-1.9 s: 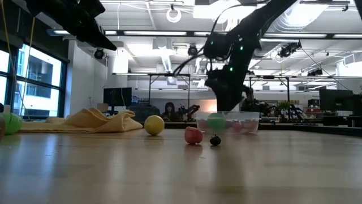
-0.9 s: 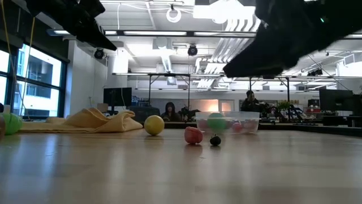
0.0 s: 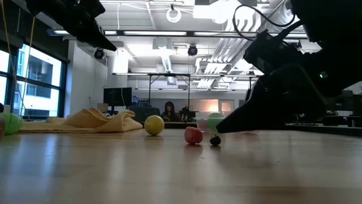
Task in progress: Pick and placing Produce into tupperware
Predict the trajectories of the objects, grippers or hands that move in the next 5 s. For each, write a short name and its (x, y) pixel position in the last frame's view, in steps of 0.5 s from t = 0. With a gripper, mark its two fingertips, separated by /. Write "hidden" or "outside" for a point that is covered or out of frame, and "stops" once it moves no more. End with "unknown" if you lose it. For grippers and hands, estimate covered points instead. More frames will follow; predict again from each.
robot's right gripper: (217, 131)/(217, 130) (222, 144)/(224, 139) (215, 139)/(217, 136) (206, 146)/(209, 140) (208, 148)/(213, 144) (210, 149)/(214, 147) (211, 149)/(214, 148) (210, 147)/(212, 146) (203, 109)/(204, 109) (211, 40)/(213, 42) (226, 81)/(228, 82)

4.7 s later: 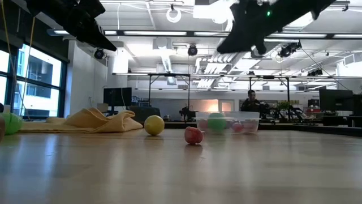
robot's right gripper: (216, 50)/(218, 52) (222, 90)/(224, 91) (219, 120)/(221, 120) (221, 124)/(224, 124) (219, 116)/(223, 116) (207, 67)/(209, 71) (225, 76)/(221, 81) (194, 112)/(192, 111) (187, 118)/(186, 119) (193, 131)/(189, 128) (190, 144)/(188, 139)

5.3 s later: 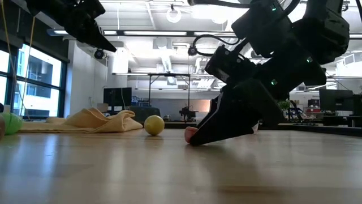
red strawberry: (193, 135) (193, 135) (191, 133) (185, 61) (209, 69) hidden hidden hidden hidden hidden hidden
robot's right gripper: (190, 144)/(189, 141) (189, 143)/(189, 141) (188, 141)/(188, 140) (172, 68)/(174, 71) (206, 61)/(210, 63) (220, 103)/(224, 106) (213, 117)/(218, 117) (212, 122)/(218, 122) (207, 105)/(214, 107) (170, 69)/(171, 72) (158, 79)/(168, 89)

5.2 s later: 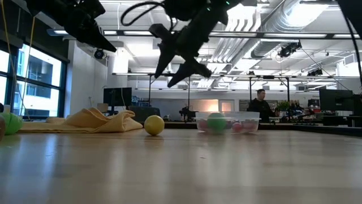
robot's right gripper: (156, 78)/(168, 87) (147, 93)/(162, 98) (147, 102)/(163, 105) (149, 109)/(167, 111) (143, 117)/(165, 120) (139, 119)/(164, 123) (137, 126)/(163, 129) (139, 127)/(164, 129) (142, 126)/(166, 128) (146, 134)/(171, 135) (149, 134)/(169, 134)

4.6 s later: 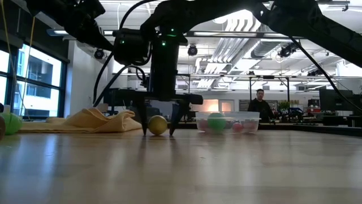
yellow lemon: (157, 125) (157, 125) (158, 125) (163, 116) (174, 93) (182, 77) (184, 73) (193, 77) (204, 82) (215, 88) (223, 107)
robot's right gripper: (147, 134)/(171, 135) (150, 134)/(169, 134) (150, 134)/(166, 134) (147, 129)/(163, 128) (163, 113)/(177, 110) (182, 79)/(194, 76) (184, 79)/(195, 76) (166, 82)/(176, 82) (162, 95)/(172, 95) (204, 93)/(214, 94) (214, 112)/(224, 113)

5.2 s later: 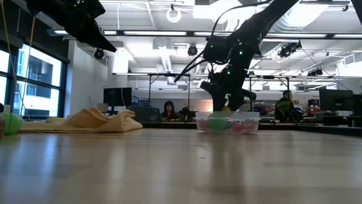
yellow lemon: (225, 113) (225, 116) (223, 122) (225, 122) stops
robot's right gripper: (215, 118)/(224, 119) (214, 119)/(224, 120) (212, 113)/(224, 115) (190, 75)/(199, 85) (155, 31)/(153, 42) (114, 26)/(121, 44) (42, 10)/(62, 38) outside outside outside outside

